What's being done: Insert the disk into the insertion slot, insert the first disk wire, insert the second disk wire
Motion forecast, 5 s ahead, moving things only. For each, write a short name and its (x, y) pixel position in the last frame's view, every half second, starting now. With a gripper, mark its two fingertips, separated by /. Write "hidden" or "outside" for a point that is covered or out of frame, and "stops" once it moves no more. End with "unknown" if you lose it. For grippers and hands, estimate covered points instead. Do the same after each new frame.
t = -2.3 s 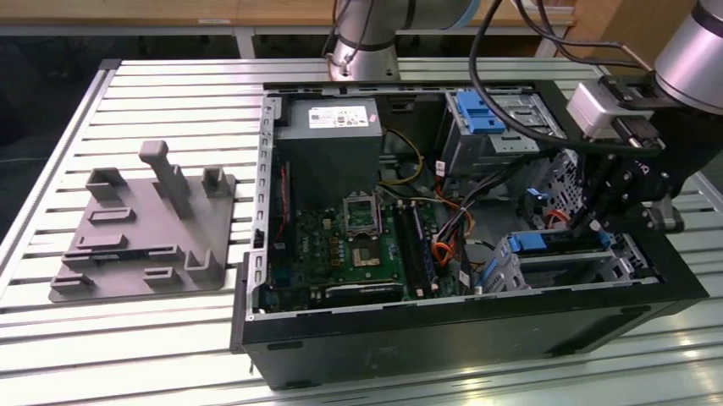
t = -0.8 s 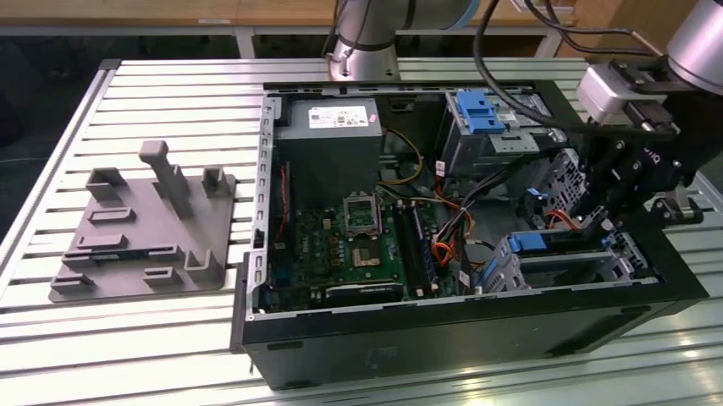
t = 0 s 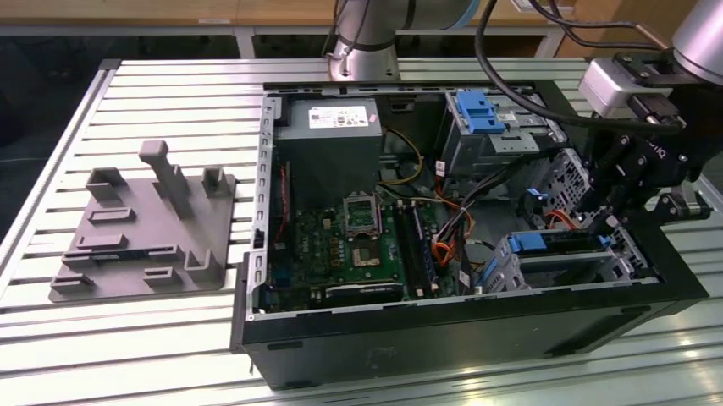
gripper: (583, 213)/(595, 233) (584, 213)/(596, 233) (584, 213)/(596, 233) (584, 213)/(596, 233) (584, 214)/(598, 232) (584, 210)/(598, 228) (582, 203)/(595, 219) (573, 188)/(586, 203) (572, 186)/(586, 199) (573, 192)/(588, 204) (565, 192)/(579, 204)

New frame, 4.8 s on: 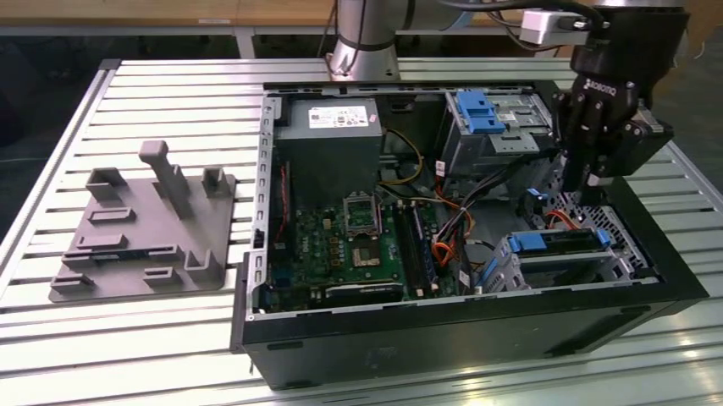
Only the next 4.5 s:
gripper: (568, 193)/(583, 205) (561, 190)/(575, 201) (549, 187)/(562, 198) (536, 186)/(549, 196) (533, 188)/(545, 199) stops

